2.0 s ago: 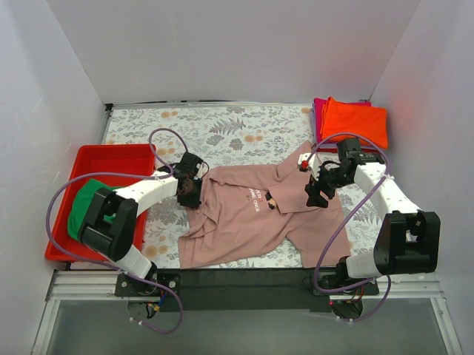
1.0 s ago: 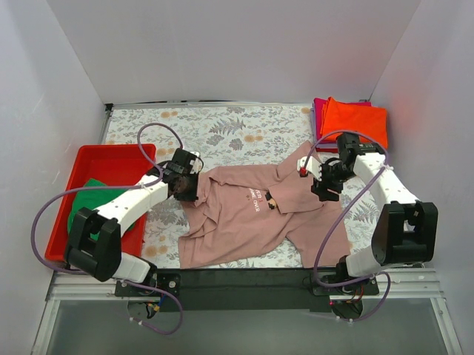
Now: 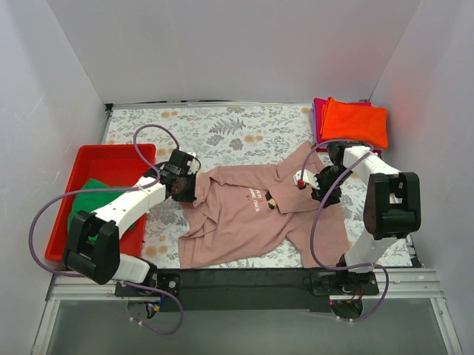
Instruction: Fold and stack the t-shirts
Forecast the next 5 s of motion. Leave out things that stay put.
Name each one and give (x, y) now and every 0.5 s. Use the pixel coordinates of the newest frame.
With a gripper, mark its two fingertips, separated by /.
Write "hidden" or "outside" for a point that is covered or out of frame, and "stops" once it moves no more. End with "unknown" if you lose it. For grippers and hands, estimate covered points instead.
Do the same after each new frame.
pink printed t-shirt: (264, 210) (264, 210) (264, 210) (263, 209) (274, 186) (292, 153) (313, 184) (283, 199) (256, 195) stops
robot's left gripper: (191, 199)/(193, 200) (191, 200)/(193, 200) (190, 200)/(192, 200) (180, 173)/(182, 173) (165, 138)/(167, 137) (153, 102)/(155, 103) (135, 104)/(137, 105) (174, 133)/(176, 133) (152, 125)/(167, 117) (183, 155)/(196, 152) (204, 221)/(215, 217)
robot's right gripper: (323, 207)/(321, 199) (322, 204)/(321, 201) (319, 202)/(319, 202) (321, 153)/(321, 153) (340, 99)/(340, 99) (426, 36)/(426, 36) outside (342, 51)/(342, 51) (289, 101)/(304, 88) (308, 159)/(318, 139) (325, 213)/(331, 202)

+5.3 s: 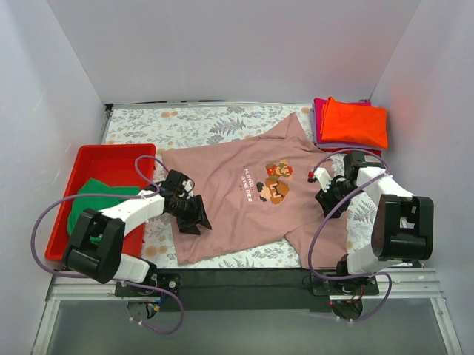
robot's left gripper: (199, 233)/(211, 228) (190, 218)/(201, 211) (181, 206)/(195, 198) (175, 220)/(188, 210) (175, 225)/(186, 215) (189, 238)/(197, 233) (190, 247)/(199, 242) (192, 245)/(194, 244) (192, 244)/(194, 243) (194, 249)/(197, 247) (194, 249)/(195, 248)
robot's right gripper: (326, 218)/(330, 209) (328, 210)/(333, 203) (335, 202)/(342, 194) (339, 206)/(346, 202) (349, 202)/(349, 202) (354, 202)/(354, 202) stops

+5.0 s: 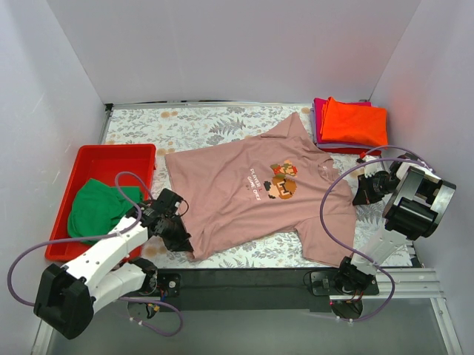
pink printed t-shirt: (261, 190) (262, 192) (269, 196) (270, 197) (270, 197) (270, 197) (270, 206) stops
robot's left gripper: (191, 250)/(193, 249) (185, 249)/(187, 248) (181, 256)/(183, 255) (188, 230)/(202, 224) (182, 180)/(191, 176) (188, 187)/(195, 182) (180, 203)/(188, 198) (176, 202)/(186, 196) (168, 184)/(180, 179) (168, 190)/(179, 185) (168, 190)/(180, 185)
robot's right gripper: (354, 203)/(354, 203) (357, 203)/(357, 203) (370, 200)/(370, 200) (366, 206)/(372, 203) (353, 186)/(359, 182) (329, 176)/(334, 173) (328, 188)/(330, 187) (336, 219)/(340, 214) (311, 147)/(314, 143) (286, 163)/(290, 157) (285, 157)/(285, 157)

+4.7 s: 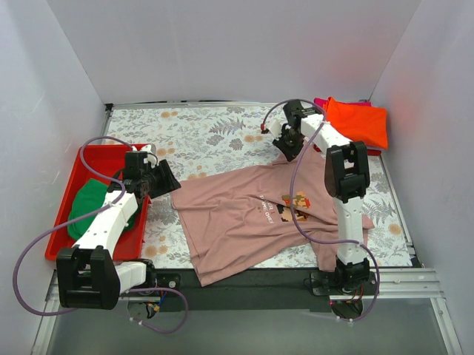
pink printed t-shirt: (270, 210) (270, 209) (270, 209) (270, 209) (270, 209) (269, 208) (268, 203) (268, 202) (268, 201) (269, 199) (260, 159)
robot's left gripper: (168, 190)/(180, 185) (168, 191)/(180, 186) (170, 194)/(181, 189) (170, 194)/(181, 189) (170, 194)/(181, 189) (169, 195)/(180, 189) (166, 195)/(175, 190) (167, 187)/(174, 184) (170, 185)/(172, 184) (172, 171)/(173, 170) (153, 111)/(155, 110)
robot's right gripper: (288, 161)/(289, 160) (253, 149)/(256, 140) (284, 131)/(292, 124) (288, 133)/(295, 129) (289, 135)/(295, 131) (292, 134)/(292, 134) (297, 112)/(297, 112) (296, 120)/(296, 120) (297, 118)/(297, 118) (301, 111)/(301, 111) (333, 56)/(333, 56)

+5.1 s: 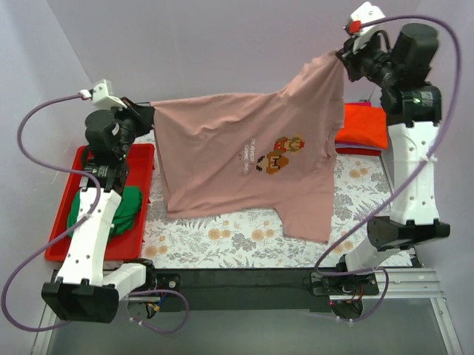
pink printed t-shirt: (258, 149) (289, 127) (280, 168) (263, 206) (253, 200) (247, 182) (245, 183) (244, 188) (244, 190) (244, 193) (244, 195)
robot's left gripper: (150, 107)/(152, 106) (81, 71)/(83, 71) (114, 94)/(116, 94) (169, 152)/(170, 151) (164, 135)/(166, 134) (156, 125)/(157, 124) (155, 125)/(156, 124) (156, 129)/(157, 128) (158, 131)/(159, 130) (155, 130)/(157, 129) (155, 135)/(156, 134)
robot's right gripper: (338, 50)/(338, 50) outside (452, 22)/(452, 22) (316, 104)/(316, 104) (305, 103)/(305, 103) (306, 88)/(306, 88) (305, 93)/(305, 93) (299, 111)/(299, 111) (303, 114)/(303, 114) (303, 128)/(303, 128) (305, 133)/(305, 133)

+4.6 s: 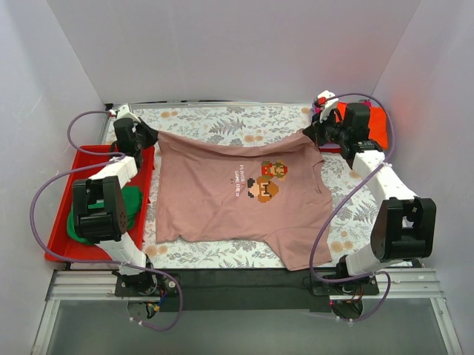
robot's left gripper: (155, 132)/(156, 131) (154, 135)/(155, 134) (154, 145)/(155, 144) (155, 149)/(156, 148) (155, 157)/(156, 156) (148, 156)/(160, 151) (148, 163)/(161, 159) (154, 168)/(166, 165) stops
robot's right gripper: (304, 130)/(304, 130) (307, 137)/(307, 137) (306, 145)/(306, 145) (306, 155)/(306, 155) (309, 160)/(309, 160) (312, 165)/(312, 165) (308, 187)/(313, 180) (296, 180)/(303, 168) (286, 179)/(292, 170) (284, 182)/(287, 178) (281, 186)/(282, 184)

